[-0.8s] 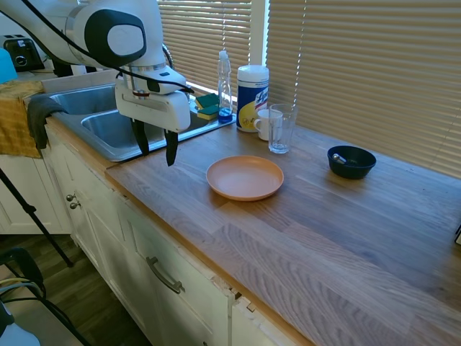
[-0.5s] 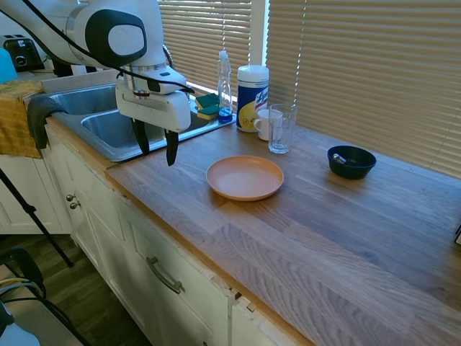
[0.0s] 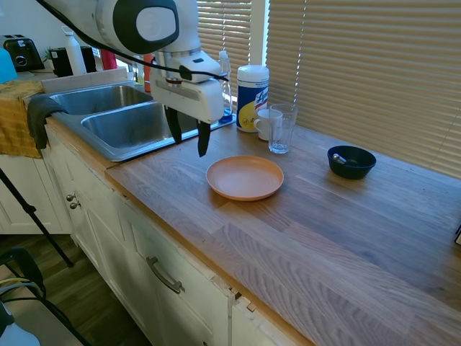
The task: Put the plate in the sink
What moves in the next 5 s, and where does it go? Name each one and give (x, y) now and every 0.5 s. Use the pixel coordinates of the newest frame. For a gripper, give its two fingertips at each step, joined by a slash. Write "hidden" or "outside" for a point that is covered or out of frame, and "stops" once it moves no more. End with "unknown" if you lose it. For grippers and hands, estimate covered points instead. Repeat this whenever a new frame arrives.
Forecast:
peach plate: (245, 178) (245, 178) (245, 178) (245, 178) (243, 177) (238, 174) (234, 170) (210, 137) (172, 105) (143, 99) (142, 119)
gripper: (200, 153)/(178, 142) (249, 164)/(227, 147) (279, 192)/(258, 171) (280, 198)/(259, 176) (274, 195)/(259, 179) (267, 191)/(260, 183) (260, 183)/(259, 183) (248, 149)/(248, 149) (197, 103)/(197, 103) (166, 90)/(166, 90) (160, 111)/(160, 111)

